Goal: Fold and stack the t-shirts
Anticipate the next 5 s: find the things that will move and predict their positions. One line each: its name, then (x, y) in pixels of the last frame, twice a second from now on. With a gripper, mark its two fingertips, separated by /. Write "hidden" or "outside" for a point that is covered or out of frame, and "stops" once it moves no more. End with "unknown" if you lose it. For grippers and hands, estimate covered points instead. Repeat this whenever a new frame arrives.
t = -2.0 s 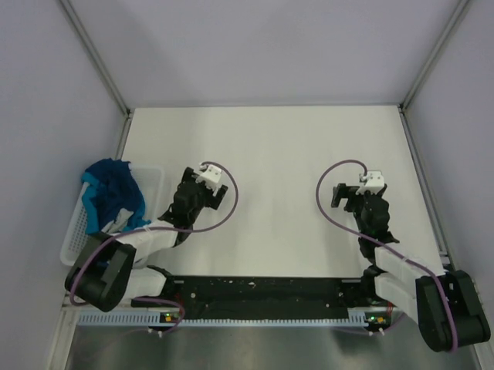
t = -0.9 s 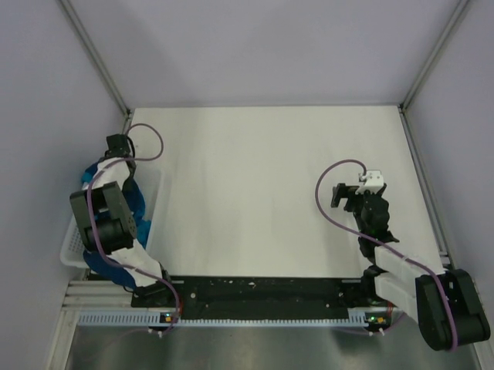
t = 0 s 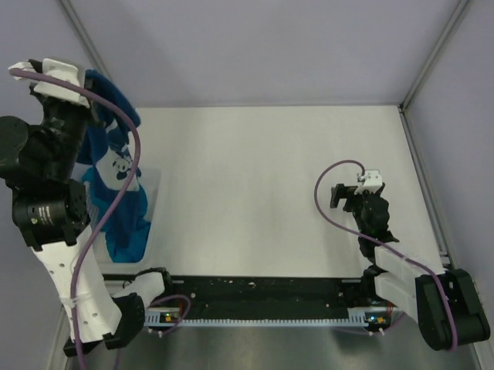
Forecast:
navy blue printed t-shirt: (110, 150) (242, 182) (270, 194) (270, 194) (247, 187) (245, 196) (277, 226) (278, 227) (272, 203) (282, 173) (278, 144)
robot's left gripper: (95, 69)/(95, 69) (252, 113)/(252, 113) (211, 114)/(233, 128) (140, 147)/(169, 153) (130, 155)/(159, 161) (157, 154)/(181, 166) (227, 223)/(231, 241) (239, 260)/(235, 278) (227, 233)/(227, 233) (174, 147)/(174, 147) (173, 116)/(173, 116)
robot's right gripper: (334, 187)/(361, 186) (334, 188)/(360, 187) (294, 179)/(316, 167) (233, 251)/(235, 236) (226, 219)/(226, 218) (306, 129)/(307, 128) (332, 166)/(333, 165) (337, 166)/(338, 166) (343, 157)/(344, 157) (385, 120)/(387, 120) (358, 92)/(359, 91)

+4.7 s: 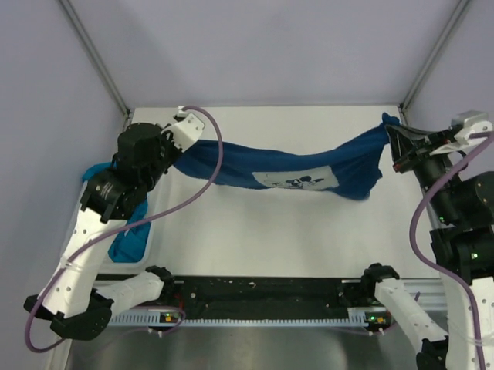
navy blue printed t-shirt: (293, 165) (264, 126) (280, 115) (284, 163) (284, 163) (284, 163) (284, 163) (284, 163) (284, 163) (284, 197) (286, 207)
robot's left gripper: (165, 141)/(165, 141) (174, 80)/(174, 80) (192, 118)/(192, 118) (196, 188)/(200, 199) (190, 203)/(193, 213) (196, 202)/(199, 211) (198, 205)/(198, 205) (197, 204)/(197, 204) (189, 198)/(189, 198) (180, 195)/(180, 195) (177, 204)/(177, 204)
robot's right gripper: (390, 120)/(391, 120) (354, 63)/(354, 63) (341, 113)/(342, 113) (338, 173)/(354, 175) (339, 151)/(346, 152) (332, 159)/(338, 159) (333, 159)/(341, 159) (334, 156)/(335, 156) (322, 173)/(322, 173) (300, 296)/(300, 296) (297, 228)/(316, 229)

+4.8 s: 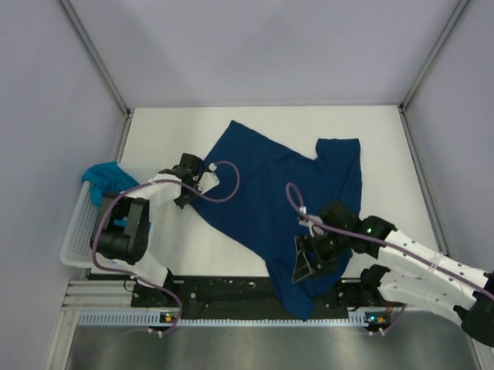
navy blue printed t-shirt: (286, 207) (286, 207) (283, 209) (288, 204) (292, 200) (290, 194) (290, 187) stops
robot's left gripper: (178, 201)/(178, 201) (176, 212)/(176, 212) (179, 215)/(182, 226) (209, 121)/(215, 130) (218, 128)/(222, 138) (218, 134)/(218, 134) (192, 128)/(193, 129) (192, 120)/(198, 130) (192, 200)/(194, 210) (200, 206)/(202, 213) (201, 209)/(201, 209)
robot's right gripper: (293, 279)/(308, 277) (348, 175)/(360, 180) (357, 182)/(358, 183) (362, 159)/(362, 159) (361, 157)/(362, 157) (365, 150)/(366, 150) (361, 138)/(364, 138) (362, 130)/(377, 130) (306, 225)/(309, 208) (329, 283)/(321, 265) (336, 284)/(331, 274)

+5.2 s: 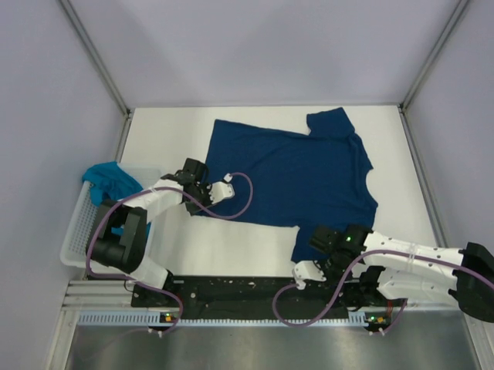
navy blue printed t-shirt: (290, 187) (289, 185) (289, 174) (289, 164) (289, 162) (289, 161) (289, 160) (289, 160) (289, 160) (288, 164) (287, 181)
robot's left gripper: (200, 209)/(200, 209) (195, 208)/(195, 208) (198, 189)/(198, 189) (202, 172)/(202, 172) (203, 167)/(203, 167) (209, 163)/(209, 163) (200, 146)/(204, 152) (197, 155)/(201, 162) (201, 174)/(203, 181) (200, 183)/(200, 183) (198, 223)/(199, 232)
robot's right gripper: (335, 282)/(335, 282) (329, 255)/(328, 255) (334, 190)/(334, 189) (349, 150)/(349, 149) (358, 141)/(358, 140) (361, 133)/(361, 133) (355, 132)/(356, 132) (362, 127)/(371, 125) (362, 187)/(377, 192) (368, 205)/(369, 206) (378, 206)/(388, 212)

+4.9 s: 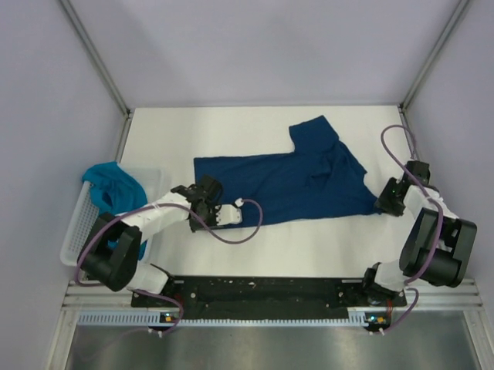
robot's left gripper: (200, 222)/(201, 228) (209, 199)/(211, 207) (207, 200)/(208, 202) (197, 185)/(200, 189) (196, 192)/(202, 200) (195, 207)/(202, 219) stops
robot's right gripper: (376, 207)/(384, 211) (365, 180)/(377, 184) (336, 190)/(341, 191) (341, 194)/(347, 195) (331, 154)/(341, 156) (320, 168)/(327, 170) (321, 169)/(322, 169) (303, 157)/(304, 157) (291, 156)/(297, 157) (304, 152)/(305, 152) (307, 170)/(308, 170)

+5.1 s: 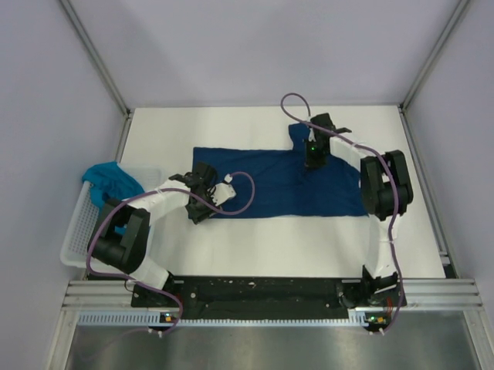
navy blue printed t-shirt: (285, 177) (285, 177) (285, 177) (285, 177) (284, 175) (283, 173) (282, 173) (282, 173) (282, 173) (281, 174) (274, 185)
robot's left gripper: (194, 210)/(200, 221) (194, 209)/(200, 221) (192, 212)/(197, 225) (193, 217)/(193, 219) (193, 217)/(193, 217) (191, 219)/(191, 219) (191, 219)/(191, 219) (191, 219)/(191, 219) (191, 219)/(191, 219) (190, 221)/(190, 221) (180, 243)/(180, 243)
robot's right gripper: (305, 170)/(306, 170) (287, 169)/(287, 169) (331, 153)/(342, 155) (360, 175)/(371, 178) (357, 169)/(360, 170) (359, 159)/(360, 159) (363, 161)/(373, 163) (365, 194)/(379, 201) (361, 203)/(373, 211) (363, 210)/(364, 211) (362, 213)/(362, 214)

